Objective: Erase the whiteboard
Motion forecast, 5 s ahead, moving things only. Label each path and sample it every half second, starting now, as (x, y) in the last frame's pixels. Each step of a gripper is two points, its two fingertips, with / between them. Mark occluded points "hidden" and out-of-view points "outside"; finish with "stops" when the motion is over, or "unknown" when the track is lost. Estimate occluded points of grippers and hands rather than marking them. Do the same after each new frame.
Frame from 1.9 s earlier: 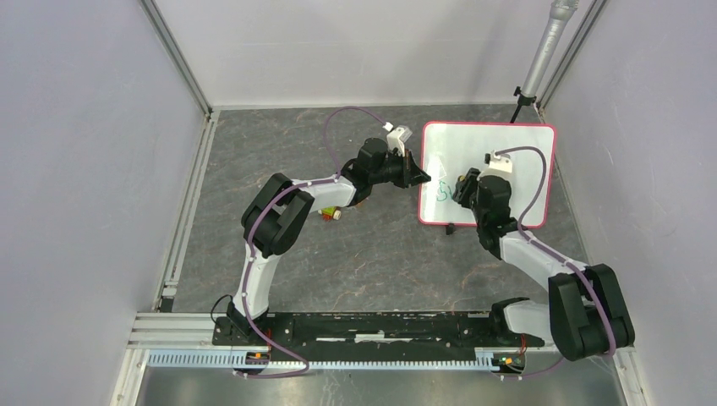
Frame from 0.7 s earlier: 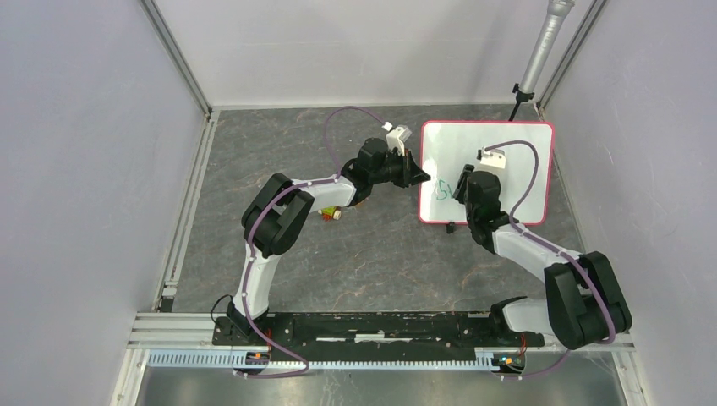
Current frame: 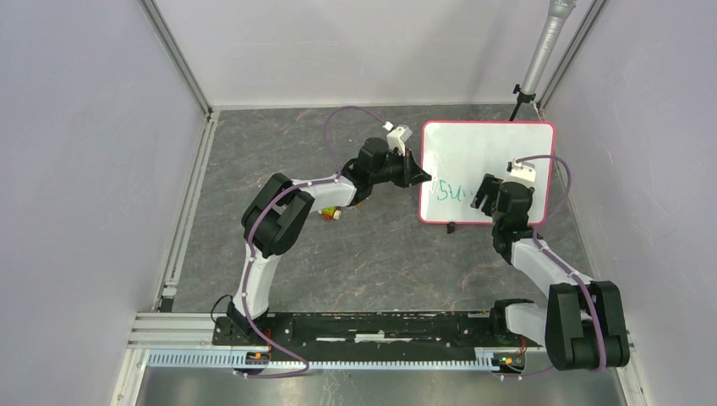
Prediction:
yellow bone-shaped eraser: (486, 191) (498, 196) (500, 196) (502, 196) (490, 192) (467, 184) (469, 184) (464, 184) (447, 179) (458, 184) (430, 192)
robot's right gripper: (479, 191)/(503, 198) (488, 198)/(508, 205) (492, 201)/(507, 207) (495, 199)/(508, 203) (496, 199)/(503, 201) (456, 184)/(463, 185) (485, 184)/(492, 185) (450, 188)/(456, 188) (435, 179)/(442, 179) (465, 187)/(472, 187) (426, 193)/(433, 192)

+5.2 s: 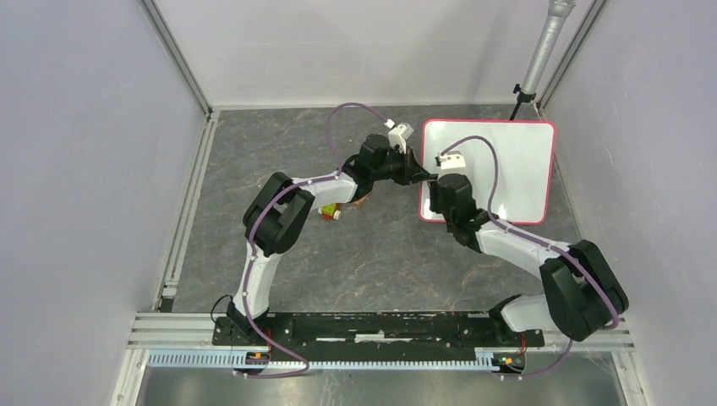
yellow bone-shaped eraser: (436, 191) (490, 192) (494, 156) (529, 172) (493, 187) (462, 207) (458, 211) (433, 223) (406, 266) stops
robot's left gripper: (428, 176)/(428, 176) (428, 176)/(428, 176) (428, 176)/(428, 177) (428, 176)/(429, 176) (428, 177)/(429, 177) (426, 175)/(429, 177) (412, 180)/(428, 184) (395, 171)/(413, 174) (345, 172)/(365, 172) (319, 165)/(341, 167) (299, 151)/(321, 160)
robot's right gripper: (434, 191)/(441, 191) (489, 195)/(497, 197) (492, 162)/(499, 164) (523, 168)/(530, 172) (495, 187)/(503, 189) (456, 213)/(463, 212) (453, 216)/(461, 214) (436, 218)/(443, 215) (400, 270)/(406, 262) (397, 262)/(418, 238) (423, 200)/(456, 178)

